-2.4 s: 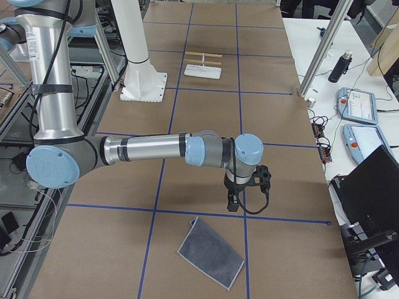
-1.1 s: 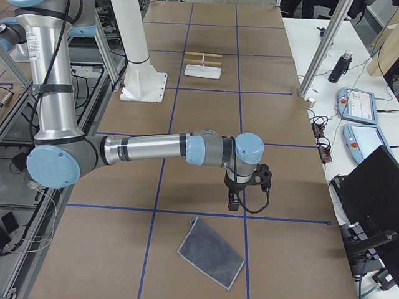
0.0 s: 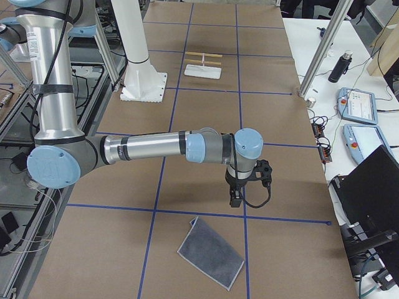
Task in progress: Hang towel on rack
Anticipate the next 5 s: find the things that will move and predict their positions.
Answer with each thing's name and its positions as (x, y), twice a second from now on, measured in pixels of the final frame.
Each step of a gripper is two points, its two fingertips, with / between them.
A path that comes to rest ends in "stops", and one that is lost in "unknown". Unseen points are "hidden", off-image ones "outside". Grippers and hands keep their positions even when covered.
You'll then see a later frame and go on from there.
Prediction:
gray towel: (211, 253) (211, 253) (211, 253) (211, 253) (211, 253) (211, 253) (211, 253) (211, 253) (211, 252) (214, 244) (217, 236)
robot's right gripper: (231, 181)/(233, 203) (227, 188)/(229, 210) (221, 196)/(221, 217) (213, 206)/(213, 227) (211, 212)/(210, 233) (205, 213)/(204, 233) (198, 212)/(197, 232) (201, 213)/(200, 233) (201, 215)/(200, 235) (203, 223)/(203, 227) (211, 213)/(211, 214)

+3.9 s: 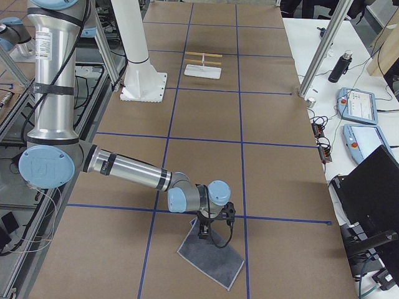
gray towel: (211, 253) (214, 245) (217, 237) (224, 205) (234, 152) (244, 100) (236, 84) (225, 76) (213, 68) stops
robot's left gripper: outside/(229, 1) outside/(229, 1) outside/(230, 1) outside/(241, 0) (249, 7)/(253, 10) (251, 19)/(257, 20) (246, 35)/(255, 34) (240, 49)/(250, 47) (234, 58)/(242, 56) (226, 58)/(234, 56) (220, 61)/(227, 59)
robot's right gripper: (201, 215)/(200, 235) (202, 223)/(203, 228) (211, 215)/(211, 215) (228, 181)/(228, 181) (253, 126)/(254, 127) (251, 80)/(251, 81) (225, 55)/(225, 56) (210, 48)/(210, 48) (208, 48)/(208, 49) (211, 50)/(211, 51) (212, 51)/(212, 51)

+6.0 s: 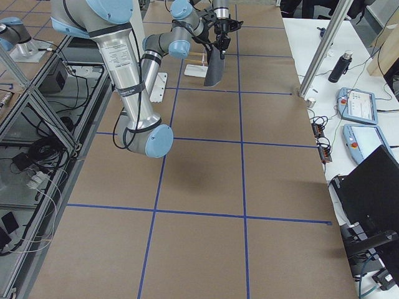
gray towel: (214, 67) (218, 67) (218, 64) (216, 60) (215, 57) (217, 56) (219, 56) (219, 56) (219, 57) (219, 59) (218, 62)
robot's left gripper: (222, 61)/(222, 61) (220, 54)/(220, 54) (215, 48)/(215, 48) (214, 44)/(215, 44) (214, 41)/(214, 41) (219, 38)/(219, 38) (224, 43)/(224, 43) (223, 45)/(223, 45) (223, 45)/(225, 46) (227, 35)/(232, 36) (232, 13)/(235, 16)
robot's right gripper: (212, 50)/(212, 50) (210, 57)/(214, 67) (217, 81)/(223, 93) (218, 103)/(227, 114) (219, 112)/(228, 125) (221, 114)/(229, 129) (222, 116)/(230, 131) (223, 113)/(230, 129) (223, 112)/(230, 128) (223, 119)/(229, 135) (218, 151)/(222, 169)

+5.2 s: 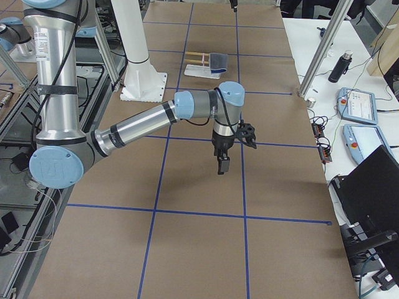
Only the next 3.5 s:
robot's left gripper: (231, 6)/(232, 10) outside outside outside outside stops
robot's right gripper: (215, 163)/(219, 181) (213, 169)/(213, 189) (214, 168)/(214, 188) (210, 171)/(208, 192) (207, 174)/(204, 195) (209, 176)/(206, 198) (213, 180)/(211, 202) (213, 180)/(211, 202)

